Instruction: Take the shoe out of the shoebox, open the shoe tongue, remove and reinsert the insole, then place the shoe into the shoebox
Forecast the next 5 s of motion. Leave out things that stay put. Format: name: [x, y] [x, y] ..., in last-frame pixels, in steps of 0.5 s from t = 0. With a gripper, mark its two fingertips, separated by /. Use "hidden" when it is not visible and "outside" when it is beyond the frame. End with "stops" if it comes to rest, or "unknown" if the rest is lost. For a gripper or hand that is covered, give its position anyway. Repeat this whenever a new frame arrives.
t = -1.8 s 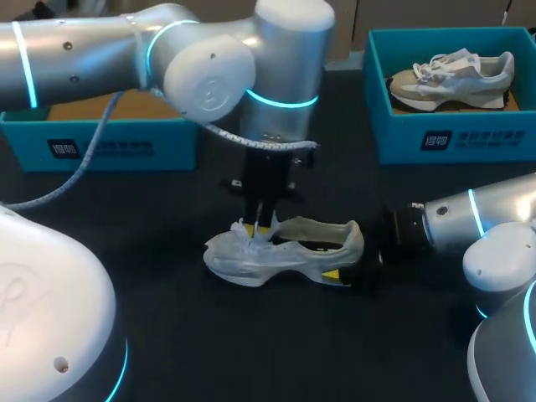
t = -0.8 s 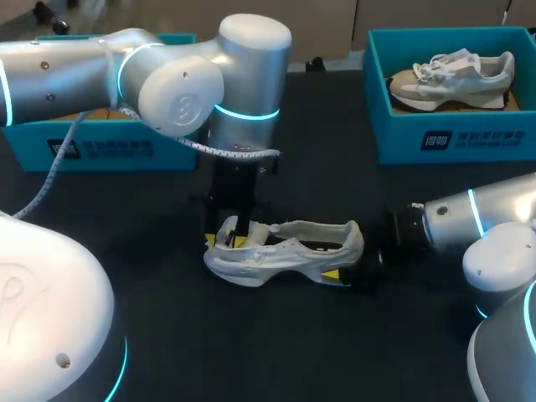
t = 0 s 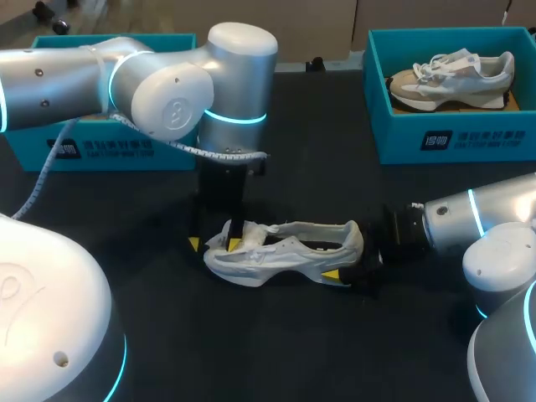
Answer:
robot's left gripper: [199, 248]/[224, 249] [195, 235]/[240, 236] [209, 213]/[254, 221] [227, 187]/[265, 210] [266, 178]/[288, 213] [303, 196]/[305, 219] [301, 228]/[301, 228] [305, 232]/[305, 232] [305, 232]/[305, 232] [304, 235]/[304, 235] [312, 247]/[312, 247]

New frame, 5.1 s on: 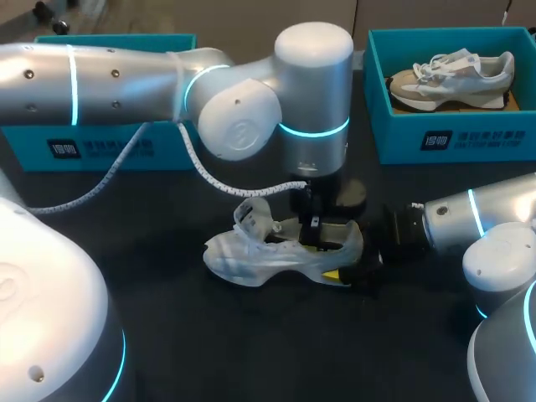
blue insole: [291, 250] [291, 250] [291, 250] [291, 250] [291, 250] [291, 250] [290, 250] [286, 248] [289, 243] [292, 239] [303, 236]
robot's left gripper: [311, 250]/[311, 250] [308, 260]/[308, 260] [309, 260]/[308, 265] [309, 258]/[306, 268] [308, 256]/[305, 268] [306, 259]/[306, 261] [301, 258]/[301, 260] [295, 254]/[295, 255] [290, 246]/[290, 248] [301, 232]/[301, 233] [319, 225]/[319, 226]

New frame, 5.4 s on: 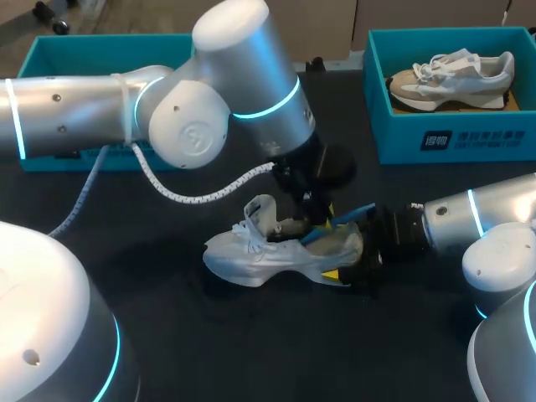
blue insole: [314, 234] [314, 234] [314, 233] [315, 233] [316, 232] [319, 229] [327, 210] [337, 180] [347, 150] [350, 123] [352, 122]
robot's left gripper: [328, 222]/[327, 228] [331, 212]/[329, 237] [326, 212]/[328, 233] [329, 214]/[332, 239] [335, 215]/[338, 236] [340, 225]/[340, 228] [350, 213]/[350, 215] [376, 185]/[376, 187] [383, 151]/[382, 153] [379, 116]/[378, 118] [381, 115]/[380, 117]

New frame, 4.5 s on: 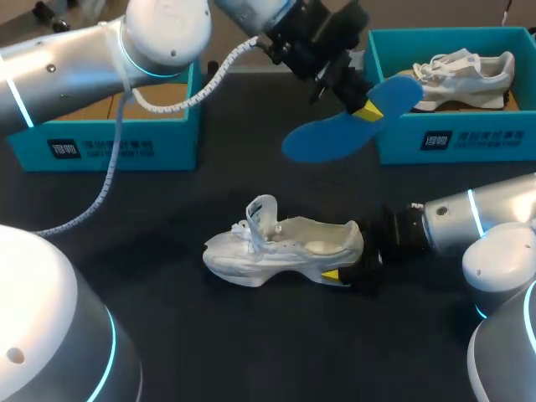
blue insole: [350, 123] [352, 122] [352, 122] [355, 110] [350, 112] [345, 106] [344, 108] [340, 113] [322, 124] [332, 139] [336, 142]
robot's left gripper: [379, 116]/[378, 118] [381, 115]/[380, 117] [381, 115]/[380, 117] [385, 87]/[385, 89] [377, 85]/[378, 85] [362, 64]/[362, 64] [358, 67]/[358, 67] [354, 66]/[354, 65] [336, 71]/[336, 70] [343, 83]/[343, 81] [345, 83]/[345, 81]

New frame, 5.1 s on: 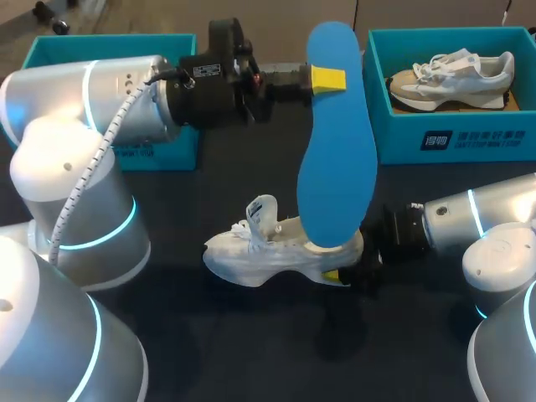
blue insole: [337, 142] [332, 145] [328, 149] [323, 149] stops
robot's right gripper: [323, 275]/[323, 243] [323, 275]/[323, 243] [323, 275]/[323, 243] [323, 275]/[323, 243] [324, 277]/[324, 241] [331, 272]/[334, 235] [332, 259]/[338, 222] [337, 257]/[345, 220] [337, 253]/[345, 216] [334, 247]/[342, 208] [331, 244]/[339, 206]

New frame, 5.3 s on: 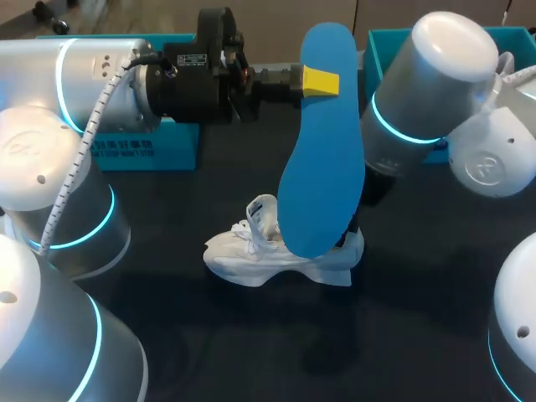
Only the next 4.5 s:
white sneaker: [283, 252] [283, 252] [283, 252] [283, 252] [283, 252] [283, 251] [283, 251] [283, 234] [291, 216] [296, 212]
robot's right gripper: [328, 244]/[335, 206] [327, 243]/[334, 206] [327, 243]/[334, 206] [323, 243]/[332, 206] [308, 237]/[316, 203] [305, 240]/[309, 222] [309, 240]/[310, 232] [309, 232]/[309, 231] [318, 227]/[319, 226] [323, 229]/[324, 228]

